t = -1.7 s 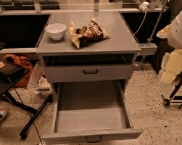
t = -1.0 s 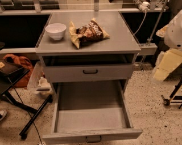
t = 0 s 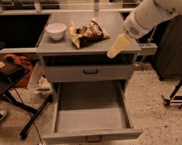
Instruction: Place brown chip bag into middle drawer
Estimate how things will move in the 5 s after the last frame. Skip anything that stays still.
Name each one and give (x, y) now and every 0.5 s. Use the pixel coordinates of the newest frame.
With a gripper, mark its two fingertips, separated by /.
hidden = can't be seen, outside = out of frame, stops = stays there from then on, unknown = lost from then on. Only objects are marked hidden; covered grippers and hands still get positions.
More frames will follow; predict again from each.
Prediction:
brown chip bag: (87, 34) (87, 34) (87, 34) (87, 34) (87, 34) (87, 34) (87, 34) (86, 34) (85, 34) (85, 32) (92, 33)
robot gripper: (110, 56)/(127, 28) (102, 51)/(119, 25) (94, 46)/(112, 23) (86, 41)/(103, 21) (80, 38)/(95, 20) (74, 36)/(89, 19) (71, 35)/(85, 20) (69, 36)/(81, 23) (71, 36)/(77, 28) (75, 35)/(77, 30) (84, 34)/(85, 31)

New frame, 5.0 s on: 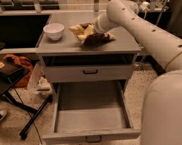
brown chip bag: (92, 33) (96, 38) (97, 43) (97, 49) (96, 59) (95, 70) (94, 82) (90, 85) (89, 87) (90, 92) (92, 102)
robot gripper: (84, 34)/(85, 31) (87, 39)/(88, 35) (89, 45)/(90, 42) (91, 52)/(93, 49) (92, 63)/(93, 60) (92, 74)/(93, 71) (92, 86)/(93, 83) (88, 88)/(88, 85) (87, 89)/(87, 86) (88, 94)/(88, 91) (89, 104)/(89, 101)

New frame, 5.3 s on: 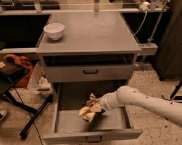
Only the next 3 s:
brown chip bag: (92, 109) (91, 111) (89, 114) (88, 114) (87, 115) (87, 116) (86, 116)
robot gripper: (89, 110)/(89, 107) (88, 112)/(88, 109) (85, 114)/(86, 111) (83, 116)/(84, 112) (86, 116)/(89, 108) (91, 115)/(97, 102) (96, 115)/(105, 96)

